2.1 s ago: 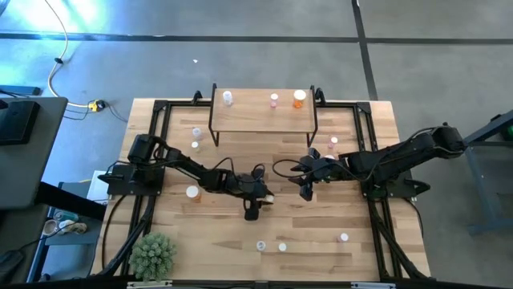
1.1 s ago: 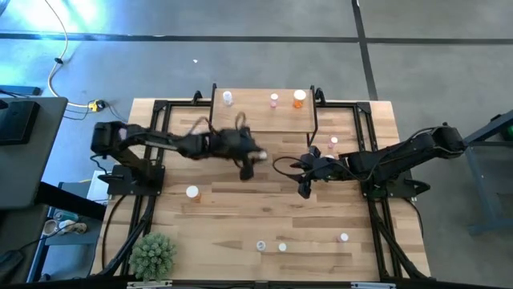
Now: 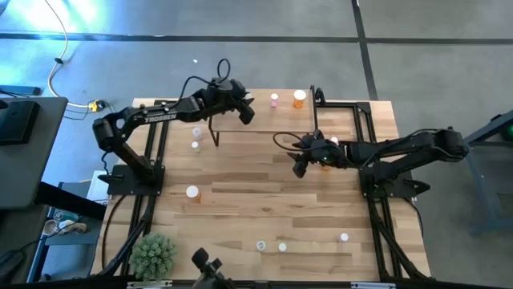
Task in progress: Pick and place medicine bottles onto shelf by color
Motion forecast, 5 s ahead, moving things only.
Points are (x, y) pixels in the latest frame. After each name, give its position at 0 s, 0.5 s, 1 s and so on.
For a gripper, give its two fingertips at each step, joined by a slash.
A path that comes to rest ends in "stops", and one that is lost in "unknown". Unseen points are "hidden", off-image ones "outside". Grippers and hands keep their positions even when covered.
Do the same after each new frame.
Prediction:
robot's left gripper: (249, 95)/(253, 99) (250, 96)/(253, 101) (249, 96)/(253, 101) (250, 94)/(256, 102) (253, 82)/(260, 91) (247, 75)/(253, 86) (245, 91)/(249, 102) (253, 121)/(256, 131) (254, 129)/(257, 140) stops
robot's right gripper: (287, 153)/(292, 146) (287, 153)/(292, 146) (287, 153)/(292, 146) (287, 153)/(292, 146) (288, 154)/(292, 146) (287, 156)/(291, 147) (298, 150)/(305, 135) (320, 159)/(328, 145) (331, 169)/(341, 157) (326, 162)/(339, 156) (322, 161)/(334, 155)

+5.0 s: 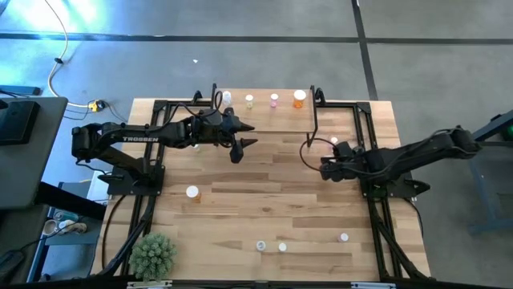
large orange bottle with white cap: (329, 163) (329, 163) (329, 163) (329, 163) (323, 163) (317, 163) (305, 159) (304, 143) (305, 124) (305, 111) (301, 115)
robot's right gripper: (322, 161)/(334, 155) (321, 163)/(333, 157) (322, 164)/(333, 159) (321, 166)/(332, 162) (323, 166)/(331, 162) (313, 168)/(320, 163) (302, 163)/(308, 158) (299, 148)/(306, 141) (301, 130)/(308, 125) (301, 116)/(308, 111) (297, 123)/(304, 118)

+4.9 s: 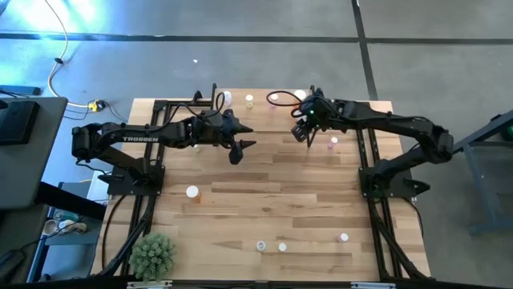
robot's left gripper: (253, 131)/(255, 142) (252, 131)/(255, 142) (252, 132)/(255, 143) (252, 132)/(255, 143) (252, 132)/(255, 143) (252, 132)/(255, 143) (252, 132)/(255, 143) (252, 132)/(255, 143) (250, 134)/(253, 144) (246, 148)/(249, 158) (241, 163)/(243, 174)
robot's right gripper: (297, 123)/(304, 118) (299, 122)/(305, 117) (299, 119)/(305, 114) (297, 120)/(304, 115) (297, 119)/(304, 114) (297, 120)/(306, 114) (296, 120)/(306, 113) (293, 116)/(304, 108) (297, 109)/(307, 99) (302, 135)/(309, 122) (304, 162)/(310, 148)

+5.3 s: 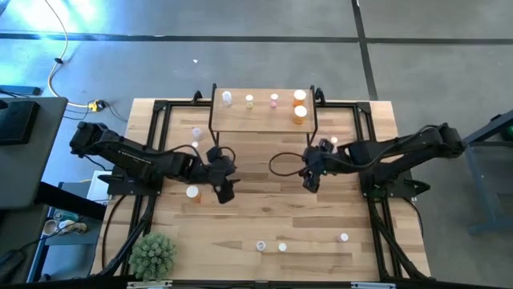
small yellow bottle with white cap: (196, 147) (196, 147) hidden hidden hidden hidden hidden hidden hidden (190, 106) hidden
robot's left gripper: (237, 167)/(240, 179) (203, 159)/(212, 166) (194, 154)/(204, 158) (189, 144)/(200, 146) (190, 140)/(201, 143) (189, 144)/(199, 146) (192, 144)/(198, 145) (192, 143)/(198, 145) (192, 134)/(197, 136) (188, 115)/(193, 117) (205, 88)/(211, 91)

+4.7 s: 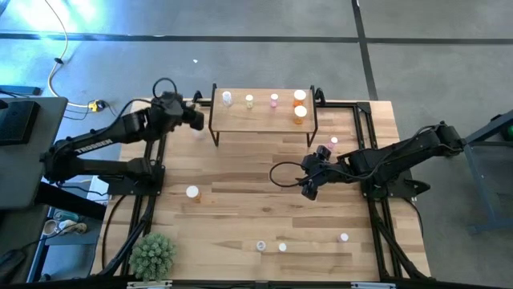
small yellow bottle with white cap: (190, 106) hidden hidden hidden hidden (249, 112) stops
robot's left gripper: (188, 103)/(194, 105) (218, 86)/(223, 90) (238, 99)/(242, 103) (245, 108)/(249, 112) (247, 108)/(251, 113) (246, 109)/(252, 115) (248, 106)/(253, 113) (247, 101)/(252, 110) (252, 134)/(256, 143) (257, 155)/(260, 163) (257, 158)/(259, 167)
robot's right gripper: (296, 179)/(301, 165) (296, 179)/(301, 165) (296, 179)/(301, 165) (296, 179)/(301, 165) (296, 179)/(301, 165) (296, 179)/(301, 165) (296, 179)/(301, 165) (296, 178)/(301, 165) (303, 164)/(310, 151) (325, 134)/(337, 124) (341, 132)/(355, 127)

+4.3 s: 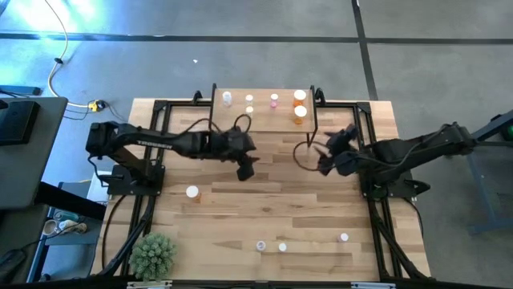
small pink bottle with white cap: hidden hidden hidden (333, 143) hidden hidden hidden hidden hidden hidden (318, 160)
robot's left gripper: (256, 149)/(259, 158) (257, 158)/(259, 167) stops
robot's right gripper: (313, 146)/(323, 134) (340, 129)/(354, 123) (338, 143)/(351, 138) (330, 149)/(342, 143) (328, 143)/(341, 139) (327, 142)/(339, 138) (327, 142)/(340, 139) (329, 142)/(337, 140) (330, 142)/(336, 141) (329, 151)/(334, 149) (319, 161)/(323, 159)

